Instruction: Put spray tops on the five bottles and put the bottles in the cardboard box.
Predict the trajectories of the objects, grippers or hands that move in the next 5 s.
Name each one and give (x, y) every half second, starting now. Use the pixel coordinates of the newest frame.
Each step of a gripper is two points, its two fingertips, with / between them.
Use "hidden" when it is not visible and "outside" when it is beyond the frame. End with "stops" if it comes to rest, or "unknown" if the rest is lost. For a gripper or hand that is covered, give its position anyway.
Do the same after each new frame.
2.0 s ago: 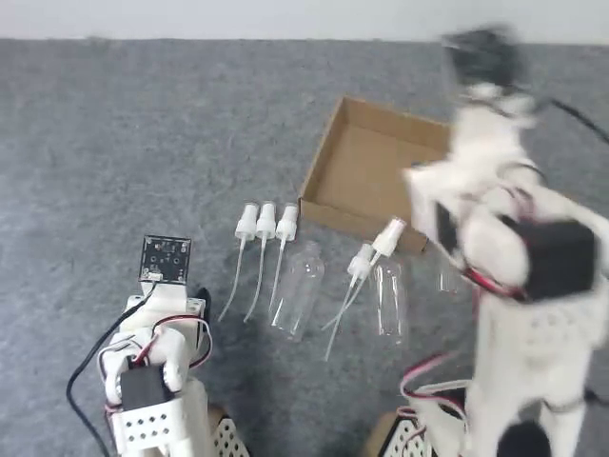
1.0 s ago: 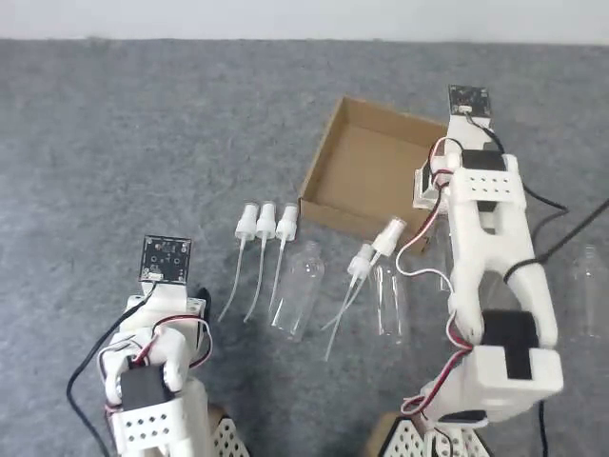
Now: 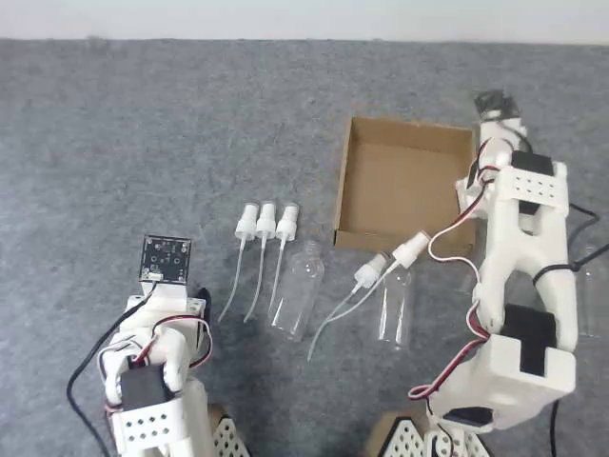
white spray top: (388, 270) (388, 270) (388, 270) (388, 270) (388, 270) (384, 270) (383, 269) (383, 269) (383, 253) (383, 237) (337, 214)
right gripper: (475, 208)/(496, 206) (452, 204)/(475, 203) (423, 216)/(448, 219) (402, 238)/(426, 247) (403, 240)/(425, 256) (403, 240)/(418, 253) (403, 240)/(417, 252) (403, 240)/(417, 252) (399, 219)/(414, 230) (395, 197)/(410, 209) (348, 162)/(366, 171)

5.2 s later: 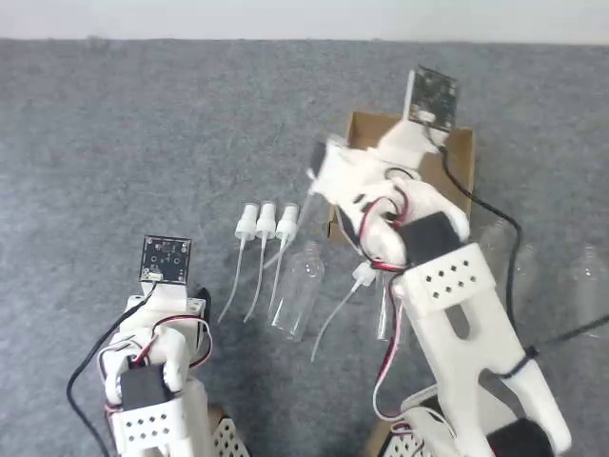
white spray top: (307, 203) (283, 231) (273, 236) (274, 231) stops
left gripper: (181, 296)/(203, 288) (181, 296)/(203, 288) (181, 296)/(203, 288) (181, 296)/(203, 288) (181, 296)/(203, 288) (181, 296)/(203, 288) (181, 296)/(203, 288) (164, 288)/(184, 282) (169, 251)/(196, 251) (194, 211)/(231, 217) (213, 217)/(245, 223)
right gripper: (319, 145)/(338, 152) (285, 189)/(303, 192) (274, 199)/(297, 200) (356, 190)/(383, 189) (508, 219)/(540, 216) (567, 266)/(605, 260) (564, 282)/(606, 274) (557, 284)/(603, 274) (557, 286)/(601, 274) (560, 291)/(601, 278) (563, 302)/(599, 288)

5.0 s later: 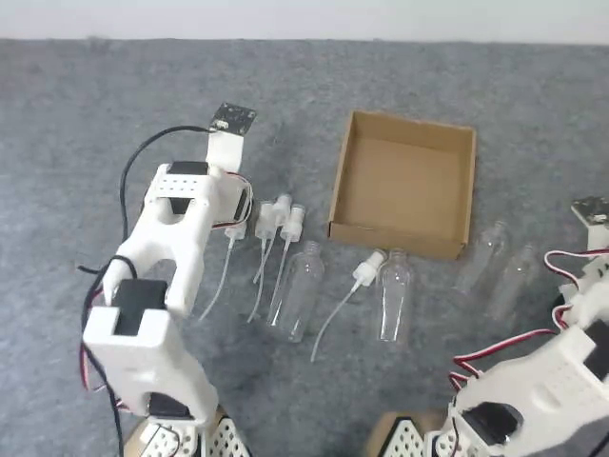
white spray top: (229, 250) (210, 250) (196, 250) hidden hidden hidden hidden hidden (131, 193) (139, 135) (194, 158)
clear plastic bottle: hidden hidden hidden hidden hidden hidden hidden hidden (287, 249) (264, 268) (265, 270)
left gripper: (213, 217)/(245, 223) (213, 221)/(231, 225) (195, 228)/(212, 232) (187, 256)/(204, 260) (186, 259)/(203, 263) (186, 259)/(203, 263) (183, 249)/(201, 253) (162, 197)/(184, 198) (99, 132)/(131, 123) (88, 92)/(120, 71) (156, 104)/(186, 89)
right gripper: (563, 302)/(599, 288) (561, 303)/(597, 289) (561, 300)/(595, 287) (557, 289)/(591, 277) (555, 290)/(589, 278) (556, 292)/(590, 280) (545, 278)/(579, 266) (456, 221)/(493, 206) (255, 238)/(296, 209) (230, 267)/(267, 231) (229, 268)/(263, 229)

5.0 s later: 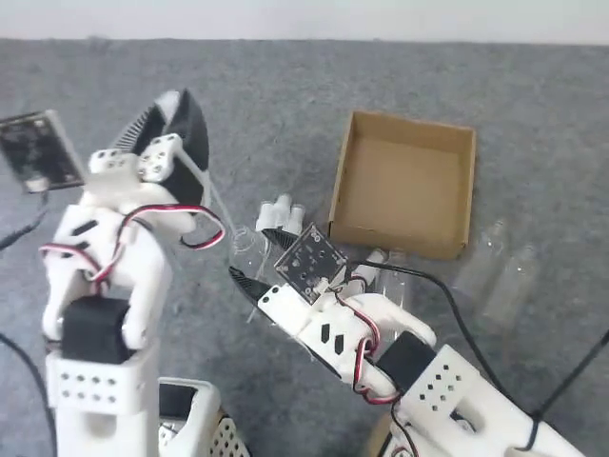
white spray top: (194, 158) (240, 198) (260, 218) (263, 224) (264, 227) (271, 212) (301, 160) (268, 131) (254, 161) (281, 159) (293, 145)
clear plastic bottle: (265, 270) (272, 255) (277, 256) (275, 258) (274, 259) (279, 246) (303, 198) (276, 169) (262, 197) (286, 196) (294, 183)
left gripper: (156, 104)/(186, 89) (212, 148)/(239, 138) (223, 159)/(258, 155) (187, 132)/(225, 130) (211, 152)/(243, 154) (187, 156)/(223, 155) (183, 191)/(235, 192) (218, 200)/(288, 216) stops
right gripper: (229, 268)/(263, 229) (241, 252)/(276, 219) (245, 249)/(280, 216) (245, 248)/(281, 217) (245, 249)/(280, 218) (252, 236)/(289, 206) (279, 184)/(321, 161) (250, 159)/(292, 137) (235, 190)/(278, 165) (260, 186)/(304, 163) (270, 168)/(315, 147)

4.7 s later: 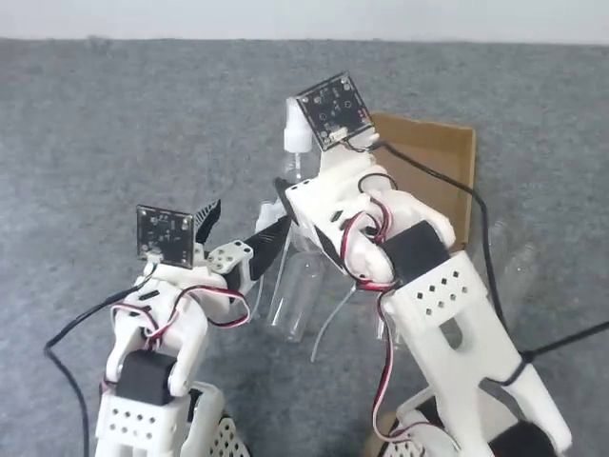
white spray top: (298, 154) (289, 138) (277, 162) (340, 124) (360, 116) (371, 114) (369, 118) (369, 118) (371, 115) (379, 108) hidden
clear plastic bottle: (301, 191) (290, 177) (276, 197) (333, 152) (356, 143) (369, 139) (369, 141) (369, 140) (371, 139) (379, 134) hidden
right gripper: (276, 179)/(319, 158) (265, 161)/(313, 140) (251, 182)/(300, 156) (312, 136)/(359, 116) (335, 124)/(378, 109) (346, 118)/(387, 107) (344, 122)/(385, 110) (345, 121)/(386, 109) (347, 119)/(391, 107) (352, 116)/(405, 103) (353, 116)/(415, 102)

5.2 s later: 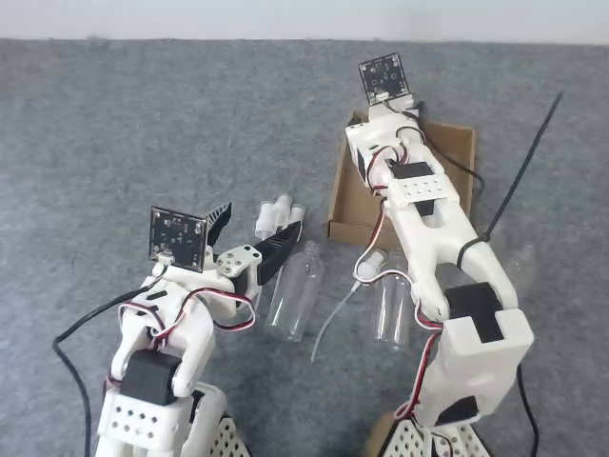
clear plastic bottle: (512, 284) (512, 284) (512, 284) (512, 284) (512, 284) (512, 284) (512, 284) (521, 288) stops
left gripper: (231, 202)/(301, 221) (231, 202)/(301, 221) (231, 202)/(301, 221) (177, 229)/(252, 234) (168, 241)/(243, 244) (171, 248)/(245, 252) (171, 249)/(245, 254) (176, 230)/(241, 235) (198, 198)/(252, 207) (231, 211)/(276, 219) (238, 219)/(265, 224)
right gripper: (353, 116)/(422, 101) (358, 97)/(428, 82) (374, 103)/(461, 86) (483, 196)/(549, 198) (506, 237)/(563, 246) (509, 265)/(559, 277) (512, 279)/(556, 290) (509, 297)/(545, 283) (509, 303)/(541, 285) stops

